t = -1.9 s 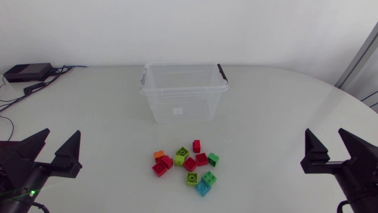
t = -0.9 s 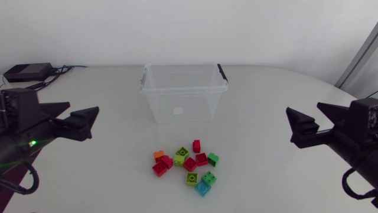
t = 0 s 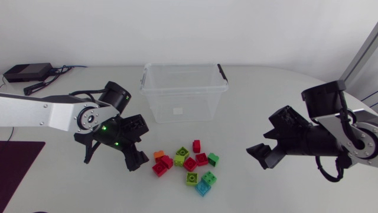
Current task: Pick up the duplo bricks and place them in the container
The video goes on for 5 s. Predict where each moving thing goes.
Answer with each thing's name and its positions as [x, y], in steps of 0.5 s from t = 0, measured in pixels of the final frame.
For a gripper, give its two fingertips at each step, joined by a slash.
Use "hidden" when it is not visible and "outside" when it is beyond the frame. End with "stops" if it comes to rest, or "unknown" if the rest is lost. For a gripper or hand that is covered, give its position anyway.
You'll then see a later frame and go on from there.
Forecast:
orange duplo brick: [159, 156] [159, 156] [160, 155] [159, 125] [157, 95] [157, 80] [159, 89] [160, 98] [161, 101] stops
green duplo brick: [213, 159] [213, 159] [213, 159] [215, 155] [216, 151] [215, 142] [208, 126] [202, 109] [197, 104] stops
red duplo brick: [159, 169] [159, 169] [161, 171] [161, 171] [161, 171] [161, 171] [161, 171] [161, 171] [161, 171] [162, 169] [150, 149]
robot's left gripper: [140, 143]/[148, 164] [150, 147]/[155, 168] [161, 154]/[163, 164] [156, 158]/[157, 164] [148, 115]/[150, 121] [157, 72]/[163, 76] [140, 70]/[157, 86] [155, 139]/[162, 166] [155, 160]/[159, 186] [162, 164]/[164, 177] [149, 148]/[152, 158]
robot's right gripper: [245, 154]/[264, 139] [239, 161]/[255, 145] [222, 169]/[235, 151] [211, 171]/[220, 157] [212, 165]/[215, 160] [216, 139]/[220, 134] [216, 82]/[221, 78] [202, 69]/[207, 65] [204, 68]/[225, 54] [220, 154]/[237, 133] [217, 186]/[229, 162]

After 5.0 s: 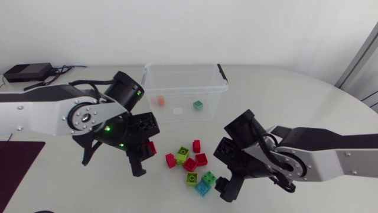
red duplo brick: [150, 149] [147, 126] [144, 103] [153, 78] [161, 75] [171, 94] [177, 106] stops
green duplo brick: [209, 178] [207, 176] [205, 173] [204, 176] [216, 155] [214, 103] [209, 82] [208, 112] stops
red duplo brick: [170, 160] [170, 160] [170, 160] [170, 160] [170, 160] [170, 160] [170, 160] [170, 160] [171, 160] [169, 143] [154, 89]
light blue duplo brick: [203, 188] [199, 188] [195, 188] stops
robot's left gripper: [149, 148]/[152, 158] [139, 140]/[142, 150] [141, 104]/[145, 114] [151, 82]/[157, 90] [167, 73]/[174, 78] [139, 67]/[158, 84] [151, 129]/[158, 156] [162, 147]/[167, 172] [169, 157]/[172, 172] [168, 144]/[170, 153] [154, 91]/[158, 99]
robot's right gripper: [217, 186]/[229, 162] [210, 187]/[221, 163] [202, 186]/[212, 164] [206, 185]/[209, 176] [219, 169]/[223, 160] [215, 100]/[221, 93] [203, 76]/[210, 71] [207, 75]/[227, 62] [211, 144]/[228, 124] [211, 177]/[216, 153] [203, 169]/[206, 148]

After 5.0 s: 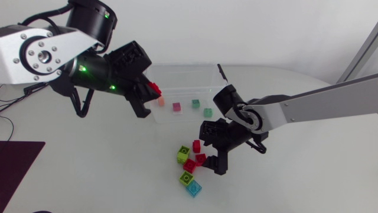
green duplo brick: [196, 104] [196, 104] [196, 104] [196, 104] [186, 103] [181, 103] hidden hidden [181, 103] stops
red duplo brick: [154, 89] [168, 70] [176, 96] [180, 112] [179, 112] [179, 112] hidden hidden hidden [179, 112] [179, 112]
red duplo brick: [201, 160] [201, 162] [210, 131] [210, 85] [205, 95] [201, 102] stops
lime duplo brick: [184, 153] [184, 153] [184, 153] [184, 153] [184, 153] [184, 153] hidden [184, 153] [174, 146] [176, 85] [178, 76]
robot's left gripper: [154, 91]/[158, 99] [166, 71]/[172, 77] [168, 70]/[180, 81] [154, 87]/[168, 109] [162, 133]/[166, 159] [169, 133]/[180, 154] [174, 140]/[188, 157] [177, 146]/[189, 159] [170, 145]/[176, 151] [170, 83]/[176, 89] [173, 77]/[179, 81]
robot's right gripper: [203, 169]/[206, 148] [203, 172]/[204, 159] [210, 163]/[210, 155] [211, 94]/[214, 87] [199, 70]/[208, 63] [246, 75]/[266, 64] [250, 104]/[269, 92] [248, 115]/[267, 101] [225, 151]/[234, 130] [199, 156]/[203, 135] [196, 159]/[197, 143]

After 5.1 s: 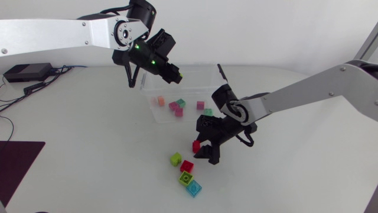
red duplo brick: [200, 105] [200, 105] [201, 101] [201, 98] stops
lime duplo brick: [178, 76] [194, 113] [196, 114] [197, 114] [197, 114] [197, 114] [197, 114] hidden hidden hidden [197, 114]
red duplo brick: [196, 147] [214, 118] [198, 113] [183, 108] [183, 109] [184, 110] stops
lime duplo brick: [175, 159] [175, 159] [175, 159] [175, 159] [175, 155] [174, 150] [170, 140] [153, 105] [150, 94] [155, 98] [160, 103]
red duplo brick: [187, 167] [187, 167] [187, 167] [187, 167] [187, 167] [187, 167] [187, 167] [187, 167] [190, 152] [197, 128] [203, 103]
robot's left gripper: [174, 77]/[180, 81] [153, 72]/[166, 91] [160, 130]/[160, 159] [168, 145]/[166, 172] [166, 147]/[174, 166] [170, 155]/[176, 167] [165, 140]/[168, 145] [145, 103]/[148, 108] [137, 94]/[141, 98] [142, 85]/[146, 89] [159, 71]/[170, 79]
robot's right gripper: [195, 160]/[196, 146] [210, 130]/[212, 123] [204, 72]/[209, 67] [196, 76]/[212, 63] [213, 103]/[230, 87] [214, 130]/[230, 111] [201, 171]/[210, 149] [192, 179]/[200, 156] [187, 177]/[195, 155] [187, 171]/[190, 163] [200, 134]/[205, 127]

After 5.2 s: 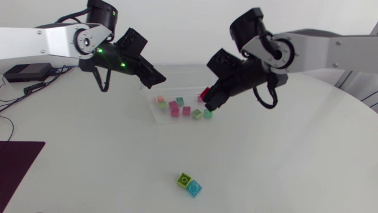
red duplo brick: [206, 93] [198, 72] [195, 82] [193, 101] stops
lime duplo brick: [184, 180] [184, 180] [184, 180] [184, 180] [185, 177] [168, 141] [156, 111] [159, 82] [164, 90] [170, 100] [171, 101]
light blue duplo brick: [194, 188] [194, 188] [194, 188] [194, 188] [194, 188] [194, 188] [196, 183] [199, 174] [209, 132] [213, 77] [208, 85]
robot's left gripper: [154, 70]/[167, 83] [155, 118]/[159, 146] [180, 154]/[174, 185] [184, 168]/[175, 193] [184, 175]/[180, 186] [166, 142]/[164, 152] [148, 121]/[148, 131] [153, 85]/[157, 94] [161, 72]/[170, 82] [137, 61]/[154, 77] [95, 50]/[121, 68]
robot's right gripper: [203, 102]/[209, 97] [193, 74]/[199, 70] [204, 76]/[222, 63] [225, 146]/[242, 126] [216, 180]/[229, 154] [196, 196]/[206, 170] [191, 203]/[201, 181] [199, 193]/[203, 184] [211, 140]/[217, 133] [214, 86]/[221, 81] [193, 73]/[200, 68]

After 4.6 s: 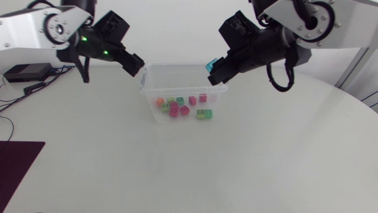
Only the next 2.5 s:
light blue duplo brick: [213, 66] [207, 90] [206, 105] stops
robot's left gripper: [128, 54]/[147, 70] [89, 53]/[116, 70] [54, 59]/[88, 77] [9, 67]/[53, 81] [8, 90]/[52, 100] [37, 121]/[74, 126]
robot's right gripper: [211, 78]/[218, 73] [190, 76]/[198, 70] [197, 68]/[219, 54] [258, 69]/[291, 53] [312, 94]/[356, 84] [301, 124]/[338, 120]

